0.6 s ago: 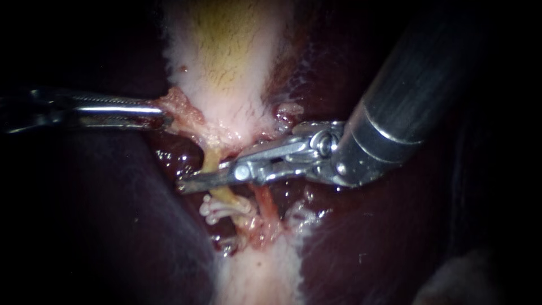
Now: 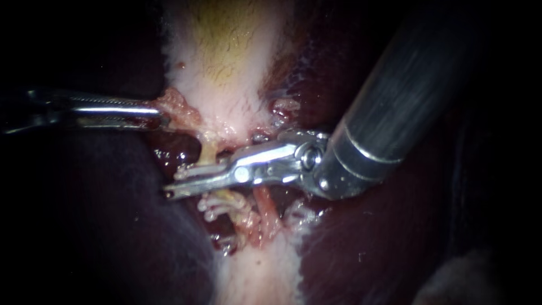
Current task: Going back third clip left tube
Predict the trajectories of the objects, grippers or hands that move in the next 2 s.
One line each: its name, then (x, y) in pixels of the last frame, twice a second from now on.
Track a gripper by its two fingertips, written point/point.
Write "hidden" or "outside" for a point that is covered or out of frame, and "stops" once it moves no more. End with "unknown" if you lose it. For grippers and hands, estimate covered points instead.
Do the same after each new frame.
white surgical clip: (201, 171) (217, 152) (216, 157) stops
right gripper: (166, 188)/(167, 197) (195, 147)/(183, 174) (234, 138)/(232, 179) (288, 139)/(291, 188) (324, 141)/(327, 194)

